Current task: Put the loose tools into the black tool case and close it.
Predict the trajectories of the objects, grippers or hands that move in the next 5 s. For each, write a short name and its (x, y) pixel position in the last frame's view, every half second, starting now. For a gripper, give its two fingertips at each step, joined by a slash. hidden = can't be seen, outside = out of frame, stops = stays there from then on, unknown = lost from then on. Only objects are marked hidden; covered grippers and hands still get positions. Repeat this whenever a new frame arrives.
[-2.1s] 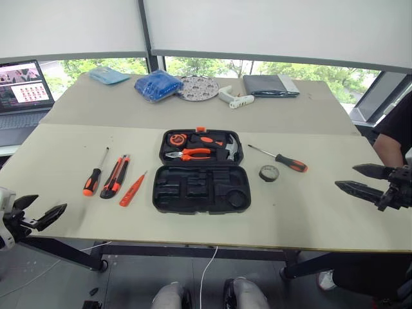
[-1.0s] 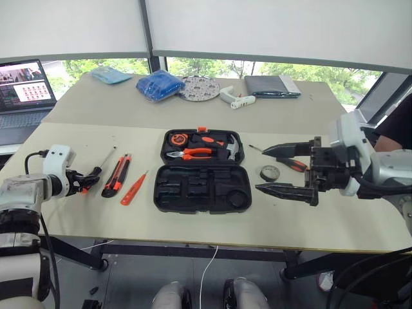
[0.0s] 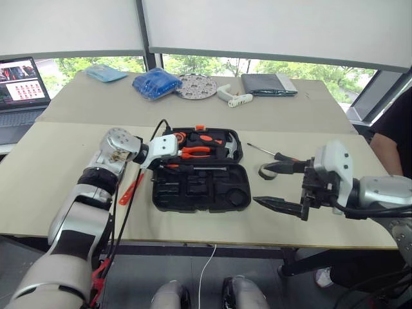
black and orange screwdriver: (282, 160) (282, 160) (282, 160) (282, 160) (282, 160) (282, 160) (281, 158) (280, 157) (279, 155) (243, 163) (208, 170)
left gripper: (182, 165)/(180, 173) (184, 168)/(181, 176) (186, 169)/(183, 176) (188, 165)/(187, 171) (197, 165)/(196, 171) (203, 158)/(202, 162) (198, 154)/(198, 165) (192, 150)/(194, 169) (186, 145)/(189, 174) (169, 156)/(173, 185) (158, 162)/(160, 191)
right gripper: (263, 167)/(252, 198) (262, 165)/(249, 195) (262, 166)/(249, 196) (264, 163)/(250, 193) (265, 162)/(251, 192) (267, 164)/(253, 193) (274, 162)/(262, 185) (281, 161)/(270, 178) (288, 159)/(279, 170) (255, 163)/(252, 172) (222, 166)/(224, 177)

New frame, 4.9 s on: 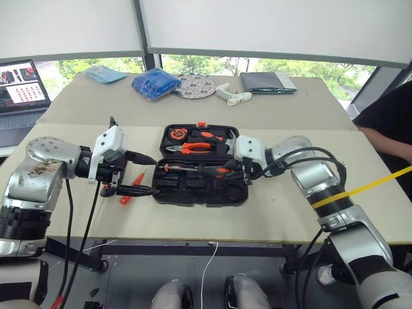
black and orange screwdriver: (207, 170) (210, 172) (211, 170) (211, 170) (212, 170) (211, 174) (209, 174) (208, 174) (211, 174) (214, 174) (215, 174)
left gripper: (157, 163)/(160, 191) (160, 160)/(163, 188) (161, 156)/(164, 184) (159, 153)/(162, 182) (158, 153)/(161, 180) (158, 151)/(162, 178) (158, 151)/(162, 178) (158, 149)/(162, 177) (137, 160)/(149, 181) (116, 172)/(136, 185) (130, 179)/(144, 188)
right gripper: (222, 166)/(223, 176) (223, 167)/(225, 177) (218, 159)/(217, 182) (222, 165)/(222, 176) (223, 167)/(224, 175) (222, 165)/(223, 177) (210, 164)/(211, 168) (204, 171)/(205, 175) (215, 165)/(211, 179) (225, 158)/(216, 183) (229, 160)/(218, 187)

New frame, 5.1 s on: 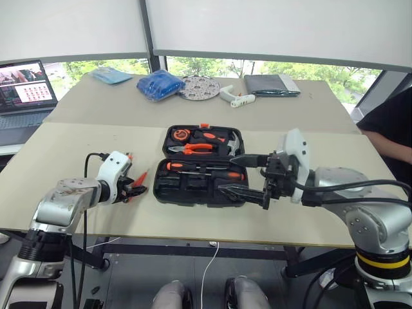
orange voltage tester pen: (136, 187) (144, 157) (183, 176) (185, 177) stops
orange and black utility knife: (119, 174) (119, 174) (119, 174) (119, 174) (119, 174) (119, 174) hidden hidden hidden (122, 172) (148, 169)
left gripper: (134, 181)/(147, 189) (144, 154)/(148, 161) (182, 174)/(179, 180) (183, 172)/(181, 178) (183, 167)/(182, 172) (186, 172)/(185, 175) (190, 174)/(188, 177) (158, 173)/(165, 180) (126, 173)/(142, 182) (111, 170)/(133, 178) (140, 165)/(151, 176)
right gripper: (229, 160)/(218, 187) (240, 178)/(230, 206) (245, 183)/(234, 212) (248, 179)/(235, 207) (247, 178)/(234, 205) (245, 178)/(232, 205) (245, 179)/(232, 206) (236, 175)/(225, 202) (227, 171)/(218, 198) (219, 167)/(211, 195) (227, 174)/(219, 201)

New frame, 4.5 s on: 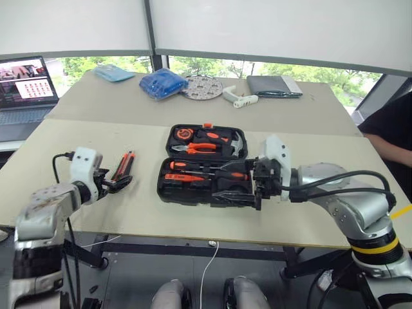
orange and black utility knife: (122, 172) (148, 169) (175, 167) (192, 188) (194, 187) (195, 189) stops
left gripper: (111, 170)/(133, 178) (140, 165)/(151, 176) (169, 161)/(170, 175) (190, 180)/(187, 192) (194, 178)/(191, 200) (194, 171)/(191, 185) (194, 180)/(192, 184) (185, 182)/(183, 185) (175, 184)/(173, 188) (185, 169)/(183, 181) (201, 149)/(198, 174)
right gripper: (219, 167)/(211, 195) (227, 174)/(219, 201) (236, 180)/(226, 207) (244, 182)/(231, 209) (245, 182)/(232, 208) (245, 180)/(231, 206) (245, 178)/(231, 205) (246, 179)/(232, 206) (248, 179)/(234, 205) (261, 174)/(246, 196) (276, 169)/(262, 182)

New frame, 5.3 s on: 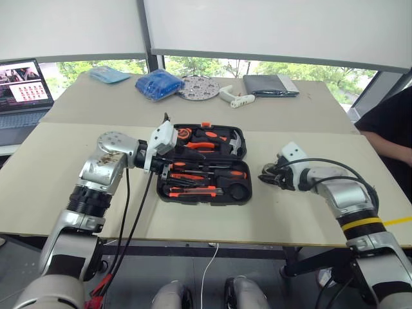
black tool case: (205, 164) (203, 164) (204, 164) (204, 164) (205, 168) (207, 186) (208, 190) (208, 190) (206, 189) (211, 177) (213, 172)
black and orange screwdriver: (195, 165) (195, 165) (195, 165) (195, 165) (195, 169) (196, 186) (196, 190) (196, 190) (196, 190) (200, 181) (201, 173)
black and orange screwdriver: (218, 173) (218, 173) (218, 173) (218, 173) (218, 178) (222, 196) (222, 200) (222, 200) (222, 200) (225, 190) (226, 182)
orange voltage tester pen: (185, 177) (185, 177) (185, 177) (185, 177) (185, 181) (185, 200) (185, 204) (185, 204) (185, 204) (190, 193) (192, 184)
orange and black utility knife: (193, 191) (192, 191) (192, 191) (193, 191) (193, 196) (193, 217) (195, 221) (195, 222) (193, 222) (197, 209) (198, 197)
roll of black tape: (271, 171) (251, 167) (246, 177) (241, 186) (239, 197) (243, 219) (245, 222) (245, 224) (243, 223) (245, 211) (245, 201)
left gripper: (206, 157)/(199, 184) (202, 161)/(197, 189) (181, 161)/(177, 179) (160, 162)/(157, 170) (159, 173)/(157, 176) (154, 188)/(154, 193) (140, 169)/(147, 177) (169, 160)/(170, 165) (169, 156)/(167, 161) (168, 148)/(168, 153) (155, 146)/(162, 154)
right gripper: (267, 169)/(257, 177) (244, 169)/(243, 174) (248, 170)/(247, 173) (252, 170)/(251, 173) (252, 178)/(251, 182) (261, 196)/(259, 201) (277, 179)/(268, 187) (251, 165)/(249, 170) (248, 161)/(248, 165) (258, 156)/(257, 161) (271, 157)/(264, 164)

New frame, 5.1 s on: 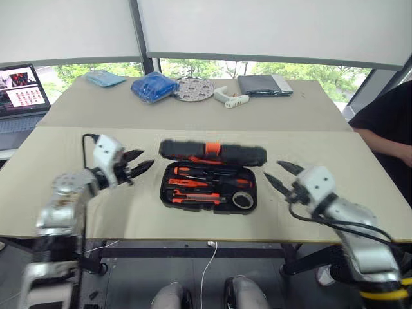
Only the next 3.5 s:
black tool case: (211, 176) (222, 187) (224, 186) (229, 189) (227, 189) (227, 189) (225, 189) (221, 189)
left gripper: (144, 151)/(155, 160) (151, 149)/(154, 153) (187, 171)/(185, 174) (203, 145)/(203, 148) (221, 171)/(220, 173) (223, 172)/(222, 175) (225, 176)/(223, 179) (178, 162)/(180, 176)
right gripper: (277, 162)/(263, 172) (265, 229)/(263, 235) (259, 196)/(257, 198) (280, 199)/(279, 201) (259, 205)/(257, 207) (256, 205)/(254, 209) (253, 196)/(252, 200) (294, 189)/(283, 204)

